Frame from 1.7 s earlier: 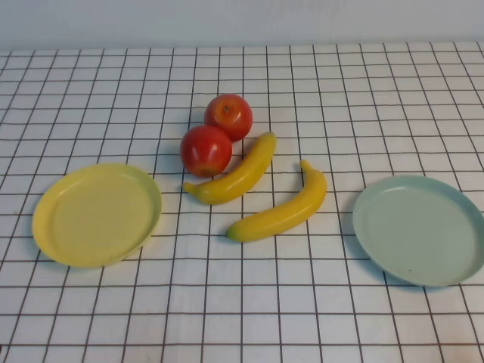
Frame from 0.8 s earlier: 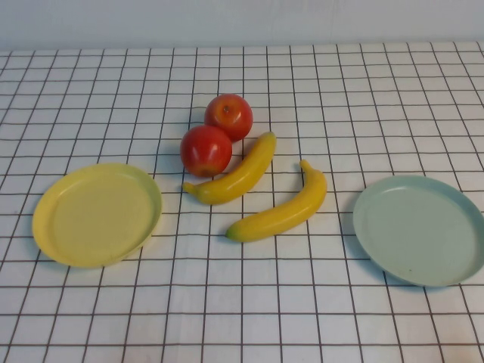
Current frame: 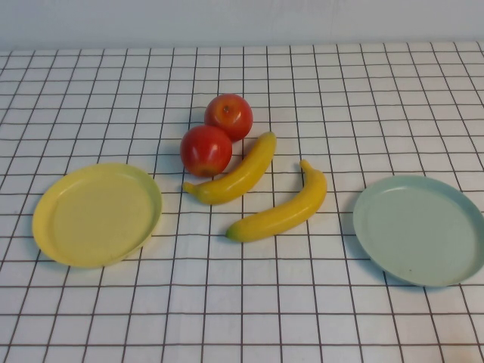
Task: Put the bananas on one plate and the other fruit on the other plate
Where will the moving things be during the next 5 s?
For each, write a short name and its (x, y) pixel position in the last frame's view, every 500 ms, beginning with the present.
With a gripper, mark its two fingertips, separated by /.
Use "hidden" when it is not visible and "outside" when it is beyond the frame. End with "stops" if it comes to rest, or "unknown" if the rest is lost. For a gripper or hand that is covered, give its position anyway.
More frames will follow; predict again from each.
robot's left gripper: outside outside (104, 181)/(104, 181) (108, 150)/(108, 150) (92, 139)/(92, 139) (51, 148)/(51, 148) (69, 148)/(99, 158) (129, 119)/(177, 131) (163, 130)/(206, 131) (183, 144)/(225, 147) (187, 153)/(222, 156)

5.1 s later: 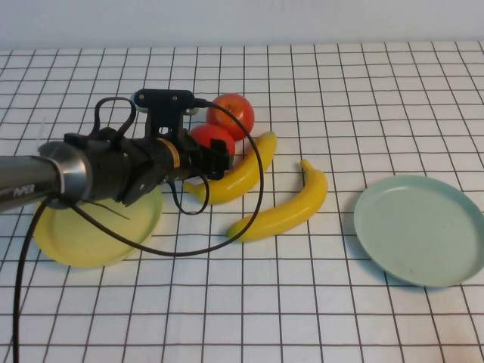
red apple: (209, 149) (150, 127) (79, 206) (91, 220) (92, 220) (93, 221) (95, 228) (97, 233) (99, 232) stops
robot's left gripper: (186, 152)/(221, 155) (123, 133)/(163, 139) (51, 215)/(97, 214) (63, 228)/(108, 230) (63, 212)/(108, 214) (65, 204)/(113, 213) (51, 131)/(105, 148) (161, 64)/(207, 82) (218, 97)/(259, 110) (221, 101)/(260, 113) (213, 104)/(252, 116)

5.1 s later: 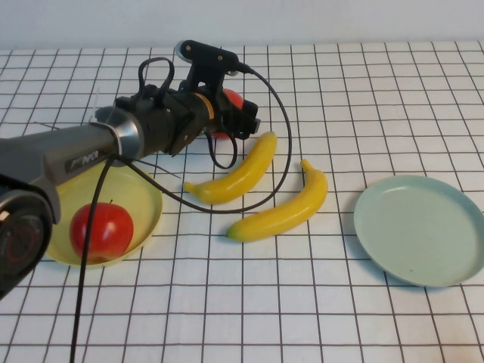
red apple: (224, 114) (229, 115) (231, 116) (234, 115) (237, 114) (240, 110) (243, 105) (240, 106) (246, 107) (243, 105) (241, 104)
robot's left gripper: (212, 105)/(250, 119) (219, 106)/(239, 114) (193, 63)/(215, 72) (185, 77)/(229, 90) (212, 105)/(251, 117) (218, 114)/(255, 123) (218, 110)/(255, 121) (200, 98)/(227, 108) (212, 62)/(252, 74) (235, 81)/(271, 94) (231, 83)/(267, 96)

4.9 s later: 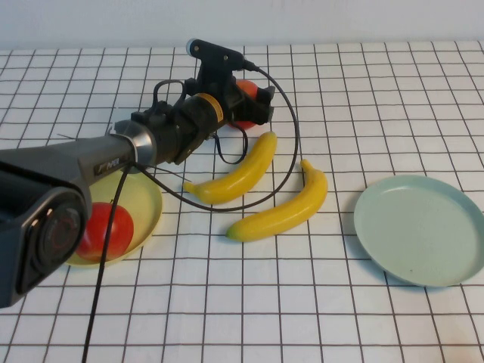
red apple: (241, 104) (242, 105) (244, 107) (245, 107) (245, 107) (245, 104) (241, 100) (236, 89) (189, 82) (121, 122) (99, 184)
robot's left gripper: (234, 82)/(270, 94) (234, 86)/(259, 94) (230, 79)/(250, 87) (192, 30)/(217, 36) (219, 89)/(257, 101) (224, 98)/(259, 109) (218, 97)/(253, 107) (219, 97)/(249, 106) (171, 38)/(209, 52) (79, 139)/(124, 140) (62, 164)/(114, 160)

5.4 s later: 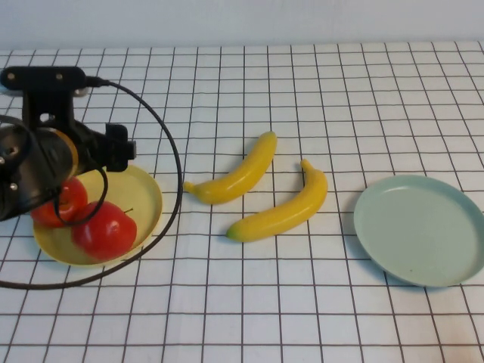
robot's left gripper: (59, 141)/(113, 142) (71, 89)/(74, 89) outside outside outside outside stops
robot's right gripper: outside outside outside outside outside outside outside outside outside outside (463, 195)/(463, 195)

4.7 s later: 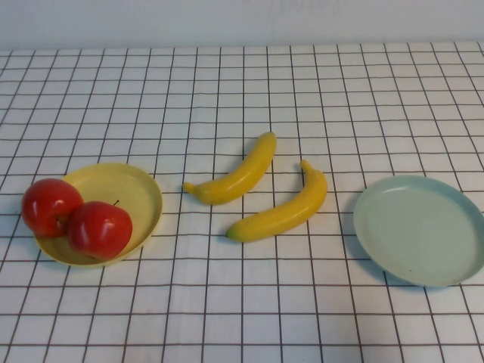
yellow banana: (286, 212) (286, 212) (286, 212) (288, 214) (296, 220) (324, 189) (418, 211) (458, 220) (447, 224) (442, 222) (442, 222)
robot's right gripper: outside (405, 211)/(405, 211) (307, 179)/(327, 180) (285, 184)/(321, 196) (295, 209)/(328, 218) (317, 176)/(341, 176) (436, 204)/(463, 201) (447, 218)/(476, 216) (370, 124)/(407, 125) (236, 159)/(268, 165) (237, 157)/(267, 164)

